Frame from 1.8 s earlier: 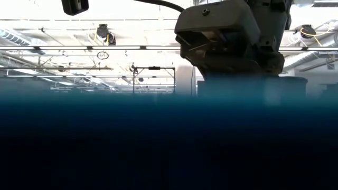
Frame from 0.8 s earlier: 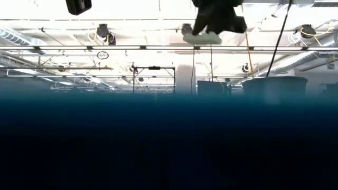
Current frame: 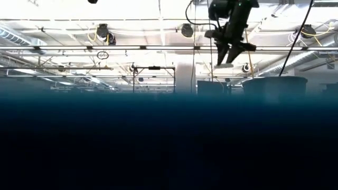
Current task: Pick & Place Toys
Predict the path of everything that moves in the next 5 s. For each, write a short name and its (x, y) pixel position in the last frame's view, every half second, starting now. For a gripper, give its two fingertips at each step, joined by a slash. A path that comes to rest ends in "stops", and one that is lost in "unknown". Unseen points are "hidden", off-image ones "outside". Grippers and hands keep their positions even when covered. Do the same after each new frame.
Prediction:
small flat white toy: (224, 66) (222, 80) (221, 88) hidden hidden hidden hidden hidden hidden hidden hidden
robot's left gripper: outside outside outside outside outside outside outside outside (79, 0)/outside (79, 0)/outside (83, 3)/outside
robot's right gripper: (220, 64)/(225, 65) (218, 85)/(223, 86) (222, 87)/(227, 87) (215, 84)/(224, 86) (174, 46)/(182, 56) (150, 3)/(153, 19) (159, 25)/(164, 40) (152, 46)/(160, 61) (161, 82)/(161, 82) (172, 99)/(175, 98) (179, 113)/(179, 111)

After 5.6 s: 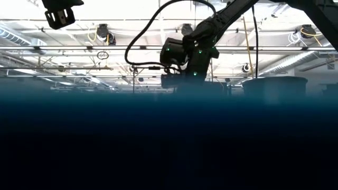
flat white printed box: hidden hidden hidden (153, 29) (155, 32) (158, 35) (156, 38) (137, 40) (112, 52) (106, 69) (100, 85)
robot's left gripper: (84, 3)/outside (87, 3)/outside outside (131, 25)/(134, 14) (147, 28)/(152, 7) (156, 37)/(161, 17) (156, 35)/(158, 29) (149, 22)/(150, 16) (113, 49)/(115, 45) (103, 57)/(105, 54) (98, 79)/(100, 76)
robot's right gripper: (185, 124)/(186, 123) (176, 114)/(179, 115) (154, 46)/(161, 53) (156, 32)/(163, 40) (162, 39)/(168, 46) (163, 40)/(169, 46) (164, 39)/(170, 46) (173, 6)/(181, 19) outside/(185, 16) (165, 21)/(176, 36) (169, 21)/(179, 37)

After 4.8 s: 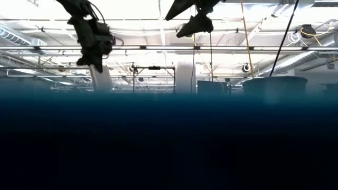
flat white printed box: (101, 80) (99, 90) (99, 91) hidden hidden hidden hidden hidden hidden hidden hidden
robot's left gripper: (99, 71)/(101, 69) (99, 85)/(101, 82) (98, 87)/(100, 84) (93, 92)/(99, 88) (107, 60)/(112, 55) (99, 12)/(100, 2) (58, 1)/outside (62, 9)/outside (97, 33)/(99, 22) (86, 40)/(86, 25) outside
robot's right gripper: (168, 21)/(179, 37) (169, 21)/(179, 37) (169, 22)/(179, 37) (169, 22)/(179, 37) (166, 18)/(177, 35) (158, 6)/(170, 26) outside/(164, 16) (153, 1)/(161, 27) outside/(159, 4) outside outside

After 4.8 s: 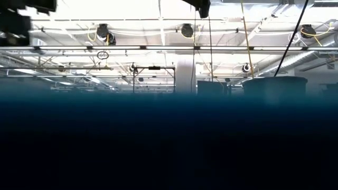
robot's left gripper: (37, 35)/(34, 11) outside outside outside outside outside outside outside outside outside outside
robot's right gripper: outside outside outside/(170, 3) outside/(169, 3) outside/(169, 3) outside/(169, 3) outside/(170, 4) outside/(171, 8) stops

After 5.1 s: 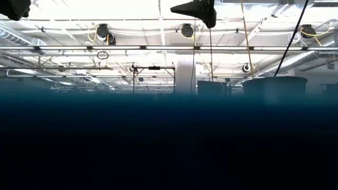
large purple toy die: hidden hidden (2, 81) (9, 80) (15, 79) (19, 85) (21, 92) stops
robot's left gripper: outside outside outside outside (1, 55)/(1, 54) (9, 56)/(8, 56) (20, 72)/(14, 62) outside outside (4, 73)/outside (20, 77)/(8, 57)

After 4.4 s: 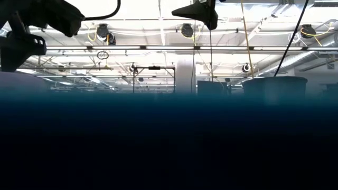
robot's left gripper: (1, 73)/outside (19, 77)/(7, 56) (22, 85)/(8, 70) (21, 90)/(0, 76) (5, 89)/outside (14, 88)/outside (36, 66)/(9, 52) (41, 57)/outside (40, 62)/outside (39, 78)/outside (39, 79)/outside

